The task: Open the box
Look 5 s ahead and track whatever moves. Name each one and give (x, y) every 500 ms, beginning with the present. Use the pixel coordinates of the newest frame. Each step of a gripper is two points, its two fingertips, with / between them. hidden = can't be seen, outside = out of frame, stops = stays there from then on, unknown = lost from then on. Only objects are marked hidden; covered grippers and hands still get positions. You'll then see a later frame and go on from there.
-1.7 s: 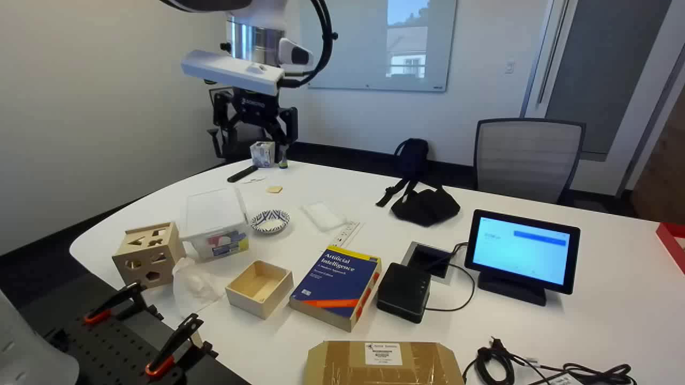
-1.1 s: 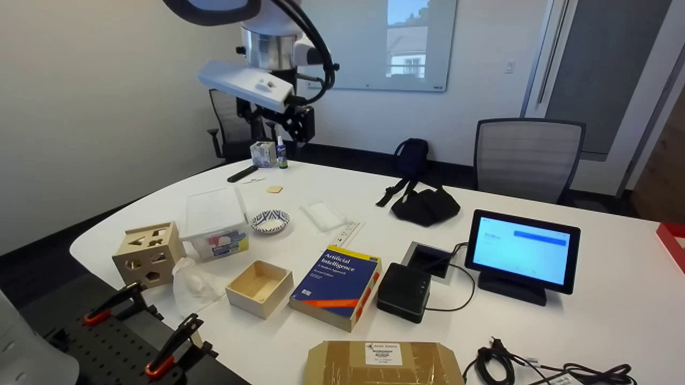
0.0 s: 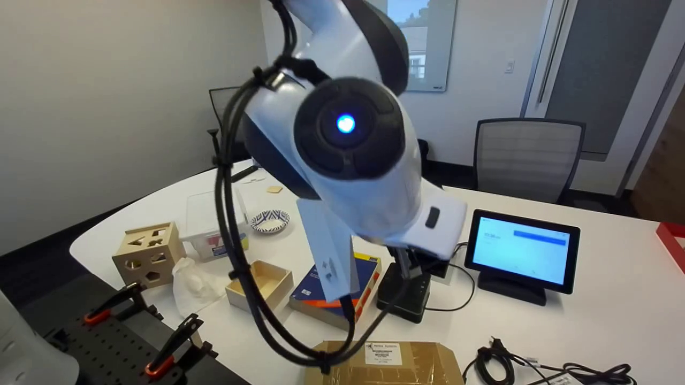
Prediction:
brown cardboard box: (383, 370) (383, 370) (383, 370) (383, 370) (383, 370) (383, 370) (384, 370) (385, 370) hidden (392, 366) (392, 348)
gripper: (405, 261)/(384, 216) (428, 336)/(416, 285) (435, 384)/(429, 329) outside/(421, 362) outside/(407, 383) outside/(403, 380) outside/(402, 382) outside/(405, 381) outside/(407, 384) (408, 353)/(409, 350) (398, 320)/(397, 303)

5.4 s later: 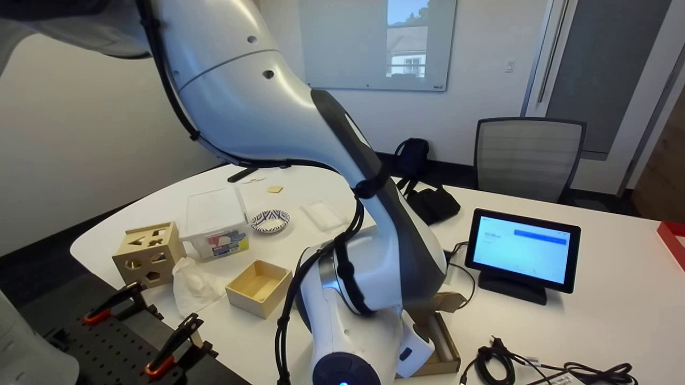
brown cardboard box: (392, 334) (392, 328) (392, 322) (394, 323) (399, 329) (400, 326) (398, 321) (398, 327) (398, 342) stops
gripper: (392, 303)/(389, 270) (375, 279)/(370, 243) (372, 276)/(368, 242) (386, 295)/(383, 260) (402, 311)/(401, 273) (401, 296)/(400, 261) (402, 292)/(400, 258) (409, 302)/(407, 266) (423, 342)/(422, 300) (423, 349)/(422, 306) (415, 349)/(416, 307)

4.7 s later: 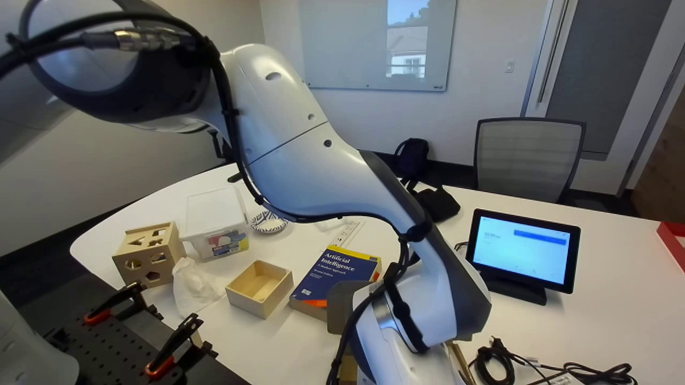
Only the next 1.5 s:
gripper: (420, 349)/(420, 307) (411, 344)/(412, 303) (407, 341)/(409, 300) (419, 347)/(419, 303)

